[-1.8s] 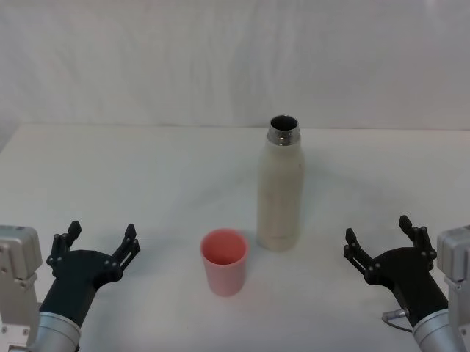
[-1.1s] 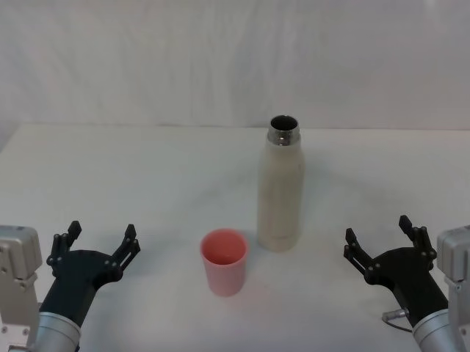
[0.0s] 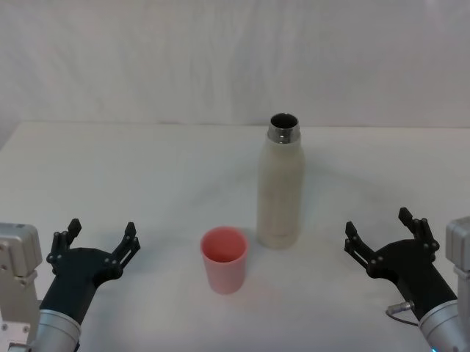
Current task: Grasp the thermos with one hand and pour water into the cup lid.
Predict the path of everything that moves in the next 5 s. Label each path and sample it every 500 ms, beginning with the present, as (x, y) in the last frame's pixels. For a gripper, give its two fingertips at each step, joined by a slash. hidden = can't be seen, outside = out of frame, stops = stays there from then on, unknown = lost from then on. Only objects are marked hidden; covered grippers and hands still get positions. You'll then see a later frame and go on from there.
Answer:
robot's right gripper: (352, 227)/(403, 216) (343, 222)/(390, 207) (311, 223)/(352, 204) (291, 222)/(331, 202) (281, 216)/(320, 196) (275, 209)/(313, 191) (269, 201)/(307, 183) (265, 195)/(303, 178) (261, 191)/(299, 173) (259, 186)/(297, 170) (256, 183)/(294, 168)

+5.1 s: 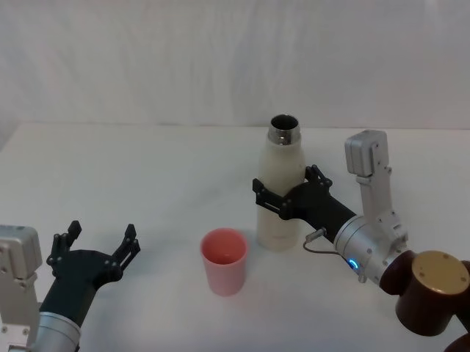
cream thermos bottle: (281, 187) (280, 186) (279, 185) (279, 185) (284, 186) (298, 185) (306, 189) (302, 194) (300, 200) (301, 204) (302, 208)
robot's right gripper: (256, 183)/(293, 167) (254, 183)/(292, 168) (253, 184)/(290, 169) (254, 183)/(290, 169) (257, 185)/(293, 170) (274, 184)/(312, 162) (279, 199)/(314, 168) (275, 208)/(305, 171) (273, 219)/(296, 178) (278, 223)/(300, 181) (282, 226)/(300, 184)

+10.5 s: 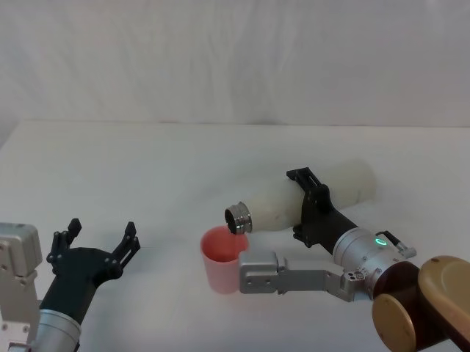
cream thermos bottle: (303, 199) (304, 200) (305, 199) (305, 198) (306, 198) (307, 197) (307, 196) (307, 195) (307, 193) (311, 184) (314, 176)
robot's right gripper: (287, 221)/(291, 179) (288, 221)/(291, 179) (289, 220)/(292, 178) (290, 219)/(293, 177) (291, 219)/(293, 177) (291, 218)/(293, 176) (291, 218)/(293, 176) (290, 218)/(293, 176) (290, 213)/(299, 170) (298, 194)/(324, 152) (299, 181)/(337, 147)

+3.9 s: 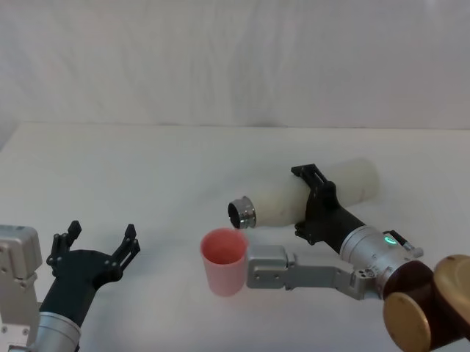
cream thermos bottle: (306, 194) (310, 186) (314, 178) (317, 169) (307, 175) (297, 181) (290, 187) (291, 190) stops
robot's right gripper: (289, 215)/(296, 173) (296, 198)/(318, 155) (300, 183)/(337, 147) (288, 177)/(328, 152) (274, 178)/(313, 160) (264, 182)/(302, 166) (264, 184)/(303, 170) (266, 188)/(304, 174) stops

